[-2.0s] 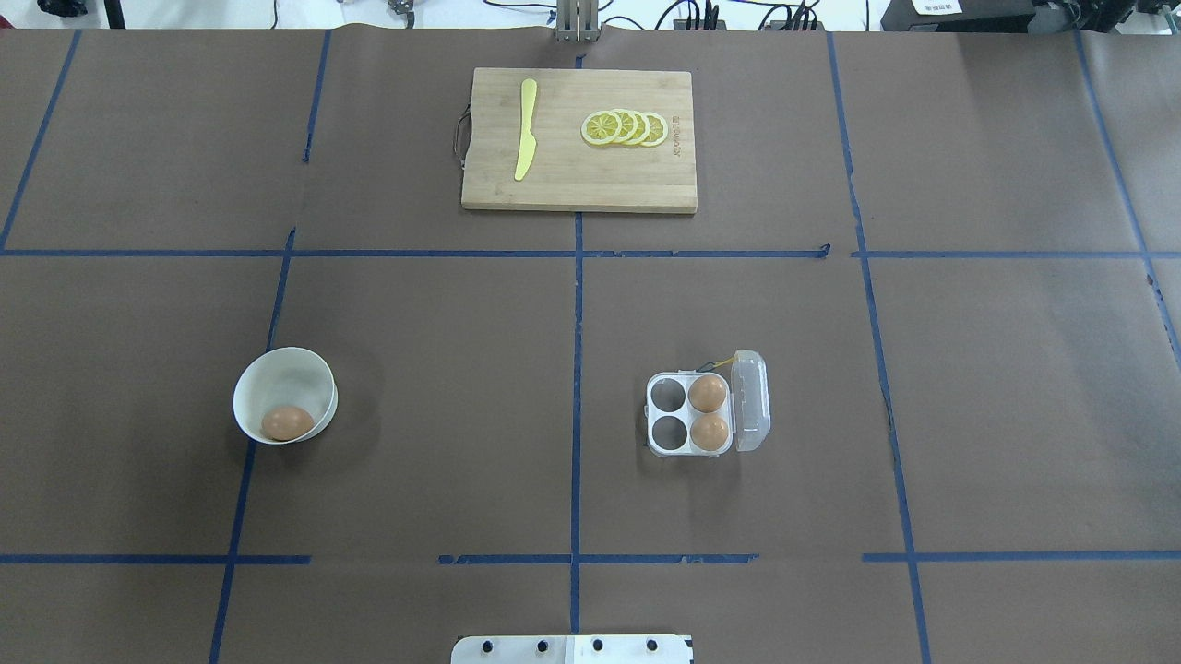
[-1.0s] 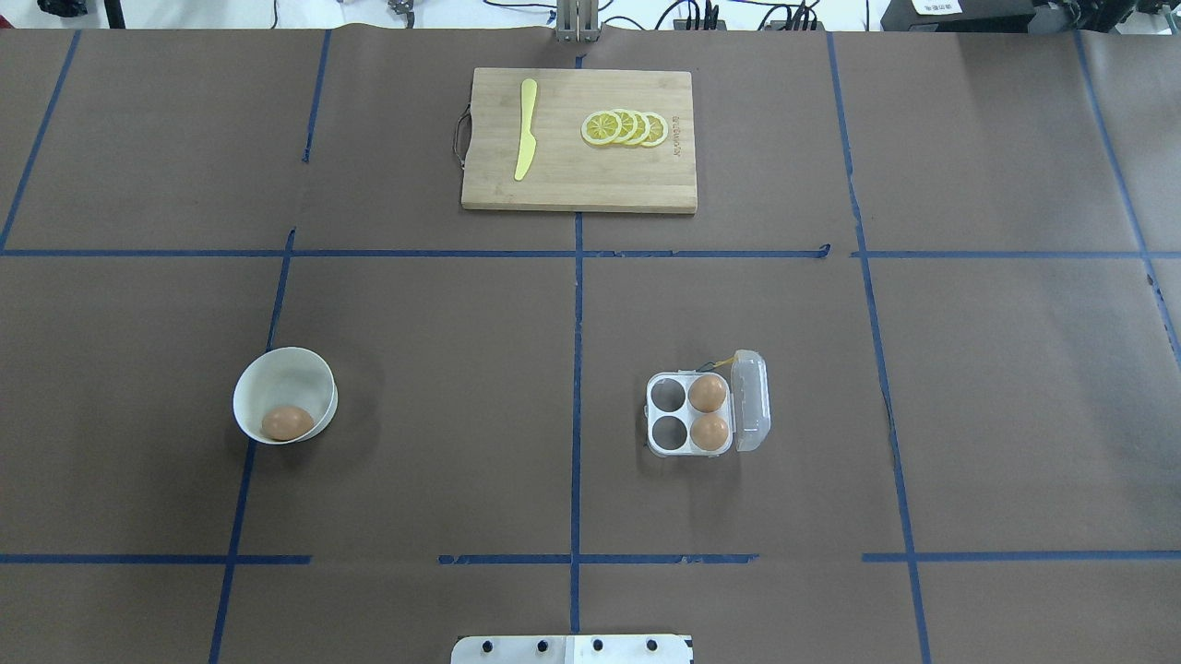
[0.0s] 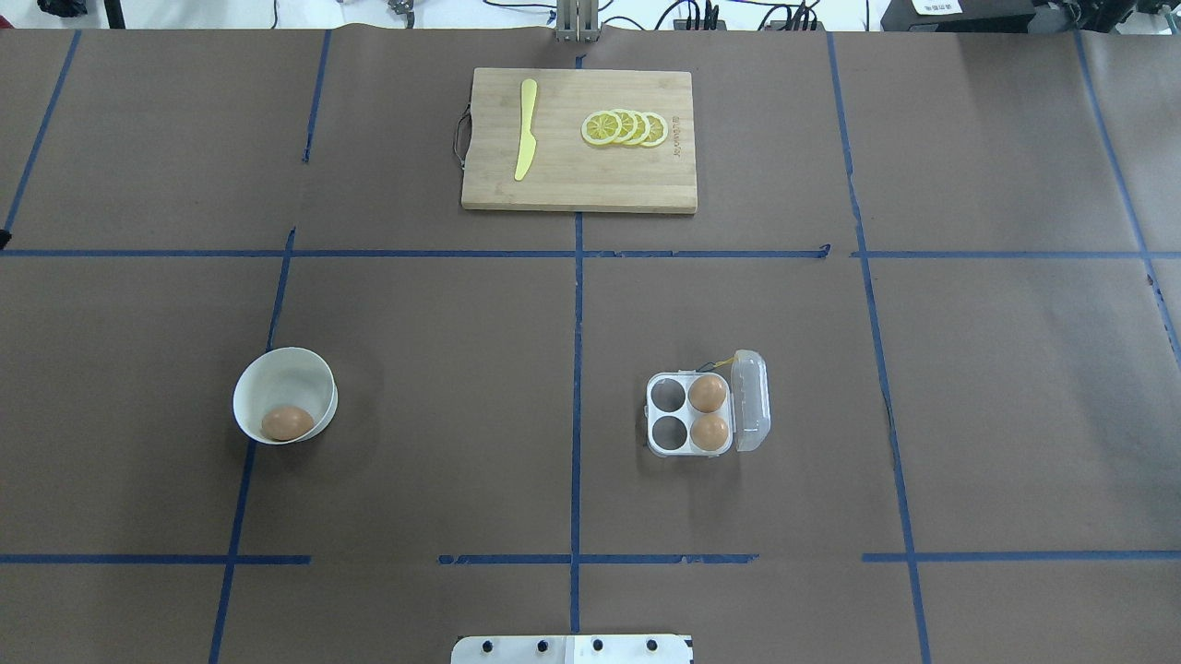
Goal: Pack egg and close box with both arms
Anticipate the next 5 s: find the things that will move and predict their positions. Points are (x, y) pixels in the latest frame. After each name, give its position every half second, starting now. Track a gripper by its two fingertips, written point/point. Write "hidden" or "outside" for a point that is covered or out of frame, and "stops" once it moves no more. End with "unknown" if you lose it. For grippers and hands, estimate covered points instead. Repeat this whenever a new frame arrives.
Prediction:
robot's left gripper: outside/(7, 244) (160, 241)/(174, 301) (261, 286)/(262, 350) (303, 360)/(294, 424) (294, 370)/(288, 430) (278, 360)/(271, 416) (289, 357)/(282, 412) (291, 362)/(284, 417) (295, 371)/(287, 427) (294, 377)/(286, 432) (292, 381)/(284, 435)

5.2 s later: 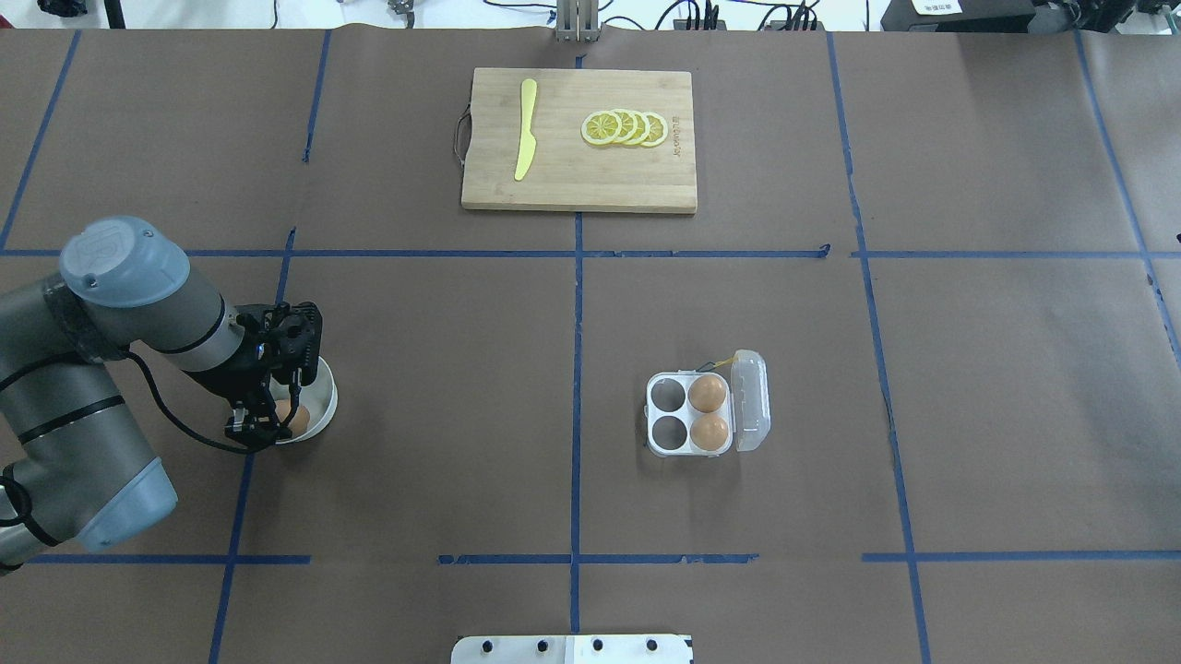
brown egg: (288, 419) (285, 409) (284, 399) (299, 391) (382, 344) (479, 349) (600, 384) (666, 407) (672, 416) (672, 424) (672, 430)
robot's left gripper: (292, 384)/(284, 436) (287, 397)/(282, 433) (286, 393)/(283, 426) (298, 378)/(294, 412) (373, 335)/(380, 368) (465, 343)/(488, 368) (579, 383)/(607, 403) (652, 401)/(682, 419) (669, 402)/(700, 420) (653, 393)/(711, 428) (649, 388)/(712, 425)

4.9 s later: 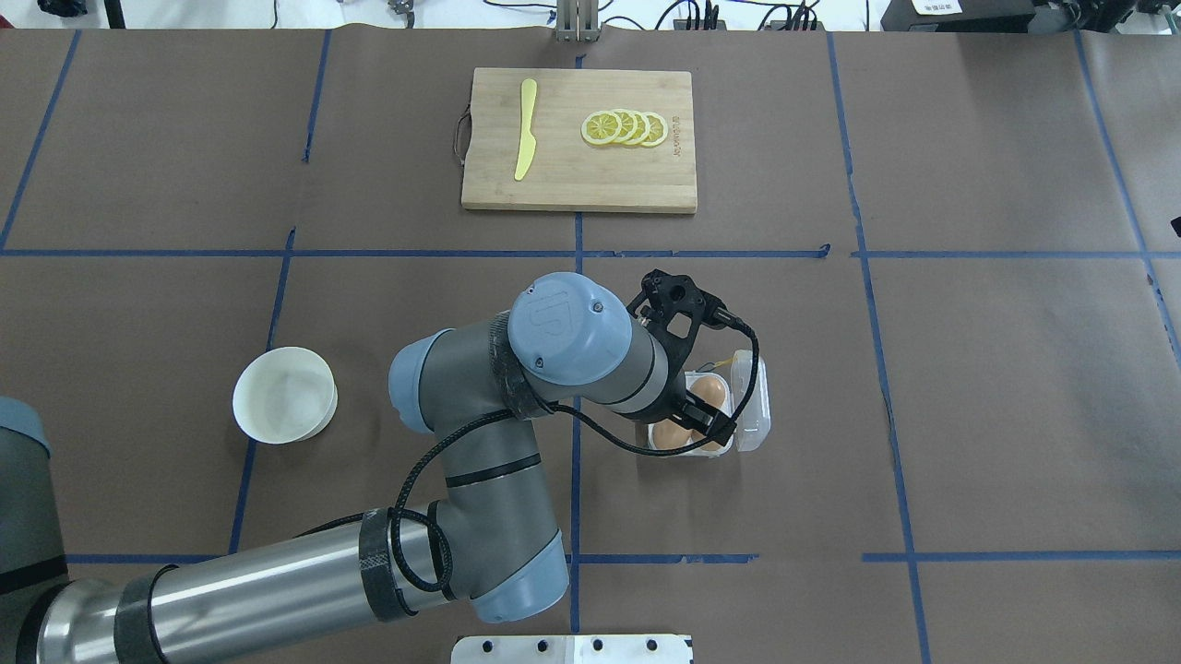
robot's left gripper: (650, 390)/(713, 427) (589, 337)/(653, 371) (425, 246)/(483, 281) (308, 183)/(357, 226) (275, 163)/(325, 207) (119, 133)/(168, 184) outside outside outside outside outside
robot's right gripper: (1175, 232)/outside (1125, 231)/outside (927, 268)/(990, 273) (720, 358)/(785, 371) (639, 343)/(711, 361) (820, 240)/(892, 254) (1046, 188)/(1115, 188) outside outside outside outside

